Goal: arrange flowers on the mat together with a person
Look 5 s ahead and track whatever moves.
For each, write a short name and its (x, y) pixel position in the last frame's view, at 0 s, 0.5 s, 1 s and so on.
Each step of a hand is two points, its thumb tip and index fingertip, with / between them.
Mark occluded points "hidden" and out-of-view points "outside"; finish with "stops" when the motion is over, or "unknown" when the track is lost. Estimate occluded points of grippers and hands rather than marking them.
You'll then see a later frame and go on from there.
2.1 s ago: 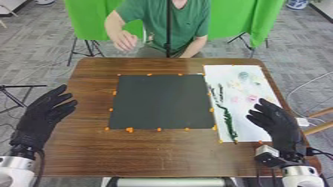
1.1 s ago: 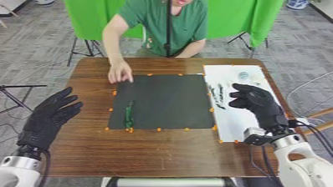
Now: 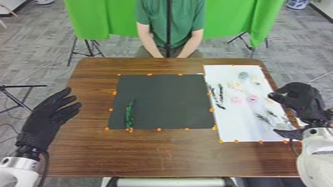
branched olive green sprig: (272, 123) (272, 123) (272, 123) (272, 122) (272, 121) (262, 105) (212, 104) (174, 105) (168, 108) (161, 111) (159, 112)
left robot hand: (56, 115)/(70, 89) (56, 115)/(70, 90) (56, 115)/(70, 90) (56, 115)/(71, 90) (56, 115)/(71, 90) (55, 116)/(70, 90) (56, 118)/(71, 92) (58, 119)/(73, 93) (60, 119)/(75, 93) stops
right robot hand: (269, 96)/(275, 91) (271, 112)/(287, 110) (269, 122)/(285, 118) (270, 125)/(282, 122) (272, 127)/(278, 124) (264, 109)/(271, 107) (216, 105)/(221, 102) (177, 106)/(180, 102) (168, 108)/(170, 104) (158, 111)/(160, 106) (170, 108)/(169, 102)

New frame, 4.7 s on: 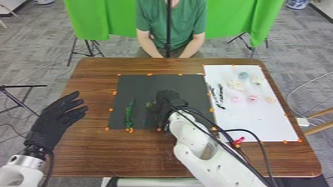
dark forked stem: (217, 96) (217, 96) (217, 96) (217, 96) (217, 96) (217, 96) (210, 100) (190, 111) (186, 112) stops
left robot hand: (62, 119)/(78, 93) (58, 118)/(74, 92) (55, 117)/(69, 91) (53, 117)/(67, 91) (53, 118)/(68, 92) (54, 118)/(69, 93) stops
right robot hand: (155, 112)/(156, 107) (180, 104)/(177, 98) (205, 97)/(199, 89) (231, 94)/(222, 84) (261, 101)/(247, 86) (270, 106)/(255, 90) (275, 110)/(258, 94) (279, 112)/(262, 96) (281, 113)/(264, 97) (282, 114)/(265, 98) (277, 117)/(262, 103)
human hand on the left: outside outside outside outside (136, 52)/(131, 58) (181, 75)/(178, 81) (211, 97)/(209, 102) (188, 105)/(186, 108) (173, 87)/(171, 92) (160, 63)/(157, 69) outside

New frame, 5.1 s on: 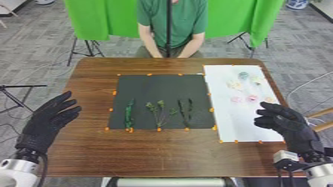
pale pink flower: (236, 100) hidden (236, 100) hidden hidden (236, 100) hidden hidden hidden (117, 103) (115, 107)
right robot hand: (276, 118)/(261, 104) (231, 109)/(227, 98) (221, 78)/(221, 61) (226, 91)/(226, 77) (230, 102)/(230, 89) (234, 105)/(233, 94) (227, 101)/(225, 95) (184, 100)/(180, 95) (140, 100)/(135, 94) (114, 101)/(107, 96) (111, 105)/(105, 100)

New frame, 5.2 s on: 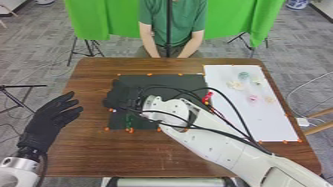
pale pink flower: (114, 109) (114, 109) (116, 108) (116, 117) stops
left robot hand: (58, 118)/(73, 93) (58, 118)/(73, 92) (58, 118)/(74, 92) (58, 118)/(74, 92) (57, 119)/(72, 93) (54, 123)/(69, 97) stops
right robot hand: (110, 107)/(104, 102) (112, 107)/(106, 102) (114, 106)/(108, 102) (115, 111)/(106, 105) (114, 106)/(104, 93) (156, 79)/(146, 66) (225, 66)/(212, 52) (261, 90)/(246, 76) (275, 100)/(258, 85) (289, 109)/(271, 94) (303, 122)/(284, 105)

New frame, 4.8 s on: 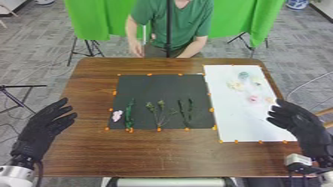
pink flower with dark centre: (252, 99) (252, 99) hidden hidden (198, 38) (146, 73) (132, 92) stops
right robot hand: (296, 117)/(277, 101) (303, 124)/(282, 107) (262, 108)/(243, 93) (257, 100)/(239, 86) (256, 100)/(239, 86) (251, 99)/(235, 86) (250, 99)/(234, 86) (252, 98)/(236, 85) (260, 94)/(250, 81) (264, 95)/(266, 81) (267, 102)/(268, 91)
human hand on the left: (143, 51)/(141, 57) (147, 45)/(147, 52) (237, 79)/(233, 87) (252, 91)/(248, 97) (207, 46)/(207, 52) (143, 69)/(143, 76) (131, 89)/(129, 95) (131, 61)/(124, 68) outside outside outside

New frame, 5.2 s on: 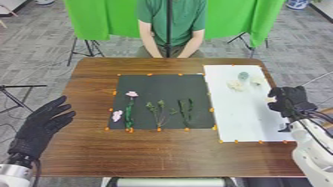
small pale yellow flower: (270, 100) (272, 100) (272, 101) (242, 97) (213, 93) (168, 87) (152, 89) (152, 97) (155, 101) stops
right robot hand: (268, 105)/(268, 95) (271, 105)/(274, 97) (270, 105)/(272, 98) (243, 101)/(242, 94) (216, 96)/(213, 89) (172, 90)/(167, 82) (155, 92)/(148, 84) (153, 95)/(145, 85) (155, 93)/(147, 82) (166, 77)/(161, 68) (214, 73)/(203, 65)

